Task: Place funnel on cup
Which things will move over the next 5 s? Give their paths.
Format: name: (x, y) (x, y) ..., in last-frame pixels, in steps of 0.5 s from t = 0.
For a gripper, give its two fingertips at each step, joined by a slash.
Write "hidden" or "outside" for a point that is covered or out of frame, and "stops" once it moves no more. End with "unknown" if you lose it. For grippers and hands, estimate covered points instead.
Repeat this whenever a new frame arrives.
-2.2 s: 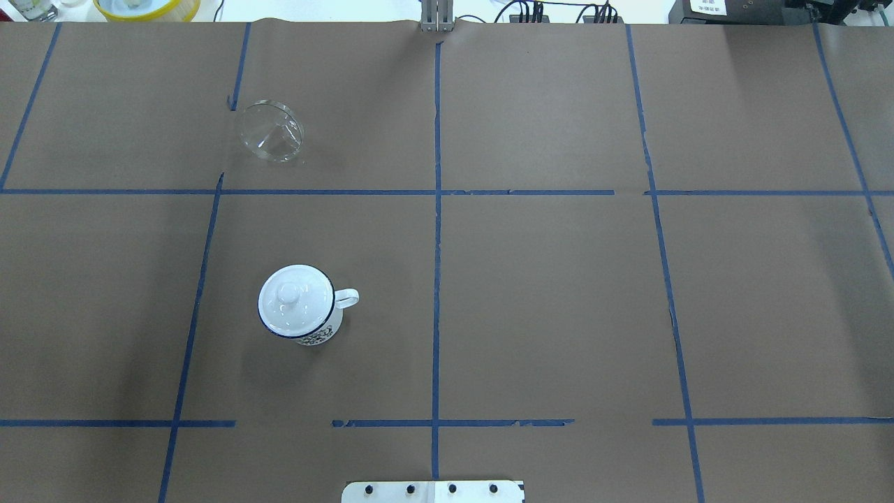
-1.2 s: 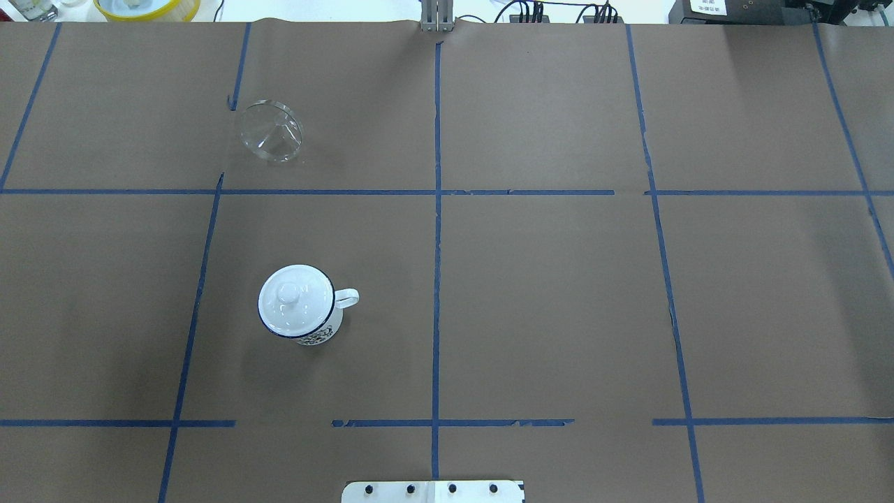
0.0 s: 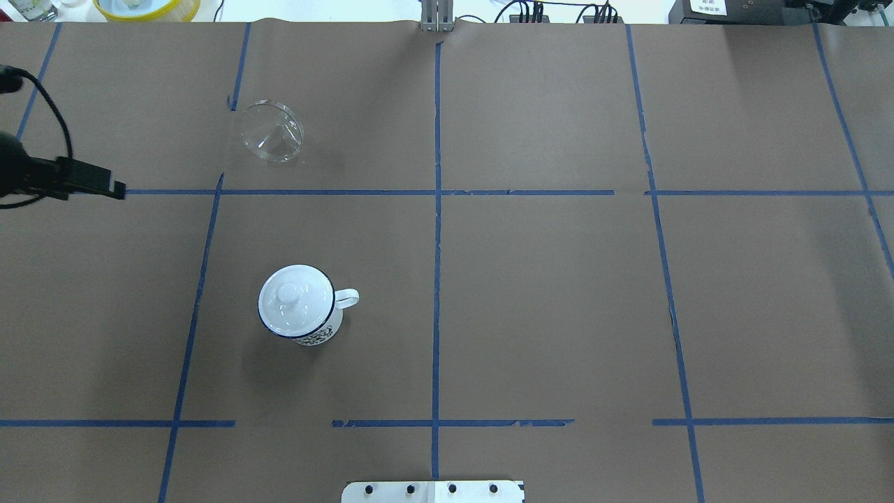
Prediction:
white round lid with knob: (296, 300) (296, 300) (296, 300) (296, 300) (296, 300) (289, 293) (276, 280) (259, 271) (208, 304) (217, 333) (227, 342)
robot's left gripper: (69, 192)/(122, 192) (236, 266)/(297, 255) (274, 308)/(337, 293) (264, 305)/(324, 292) (264, 304)/(317, 293) (268, 303)/(315, 294) (276, 289)/(298, 285) (240, 270)/(264, 266) (182, 305)/(205, 304) (201, 335)/(221, 335) (203, 341)/(233, 340)

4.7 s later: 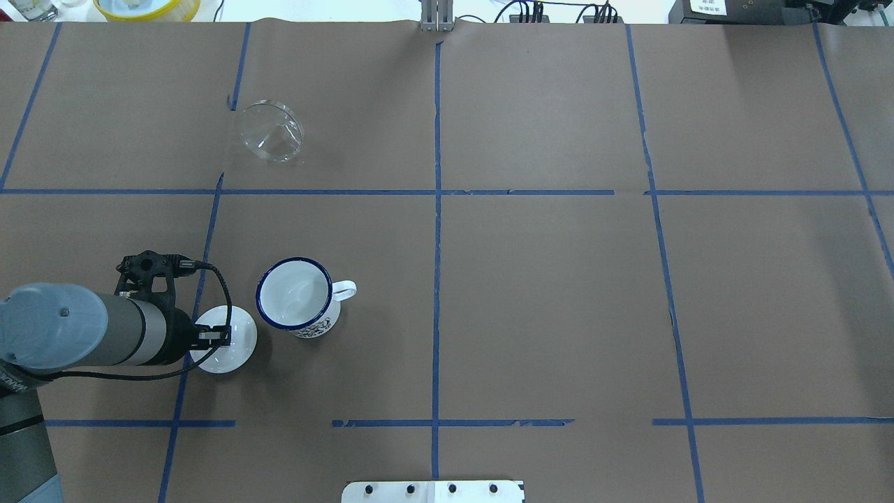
clear glass funnel: (271, 130) (271, 130) (271, 130) (271, 130) (271, 130) (271, 130) (271, 130) (271, 130) (272, 130) (279, 110) (277, 105)
robot's left gripper: (206, 340)/(227, 339) (193, 339)/(239, 338) (182, 266)/(237, 256) (233, 164)/(272, 127) (276, 146)/(296, 101) (272, 145)/(287, 104) (256, 117)/(269, 75) (263, 126)/(277, 84) (277, 108)/(281, 96) (284, 84)/(284, 82) (296, 63)/(297, 61)

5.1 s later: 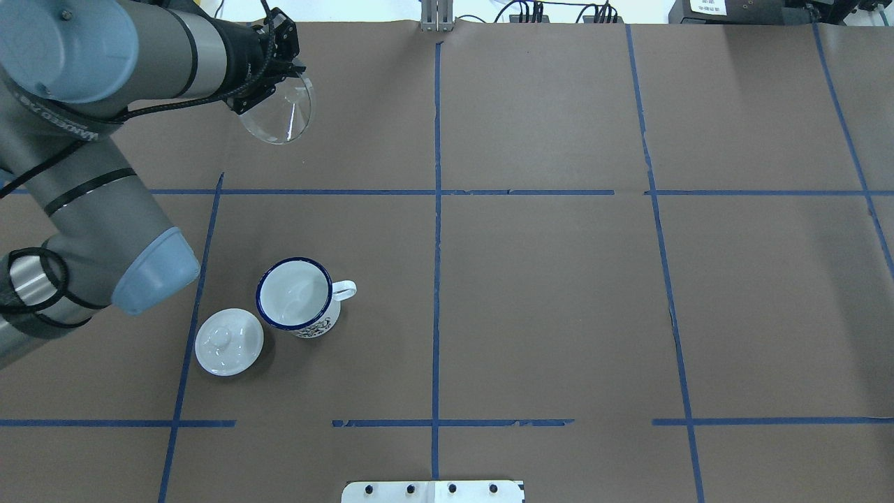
clear glass funnel: (275, 106) (239, 165) (229, 242) (278, 278) (288, 291) stops
robot's left gripper: (295, 70)/(296, 68) (268, 167)/(271, 166) (296, 255)/(298, 254) (318, 266)/(321, 265) (325, 283)/(327, 282) (326, 291)/(330, 291) (309, 291)/(346, 285) (217, 217)/(280, 217) outside/(56, 157) outside outside

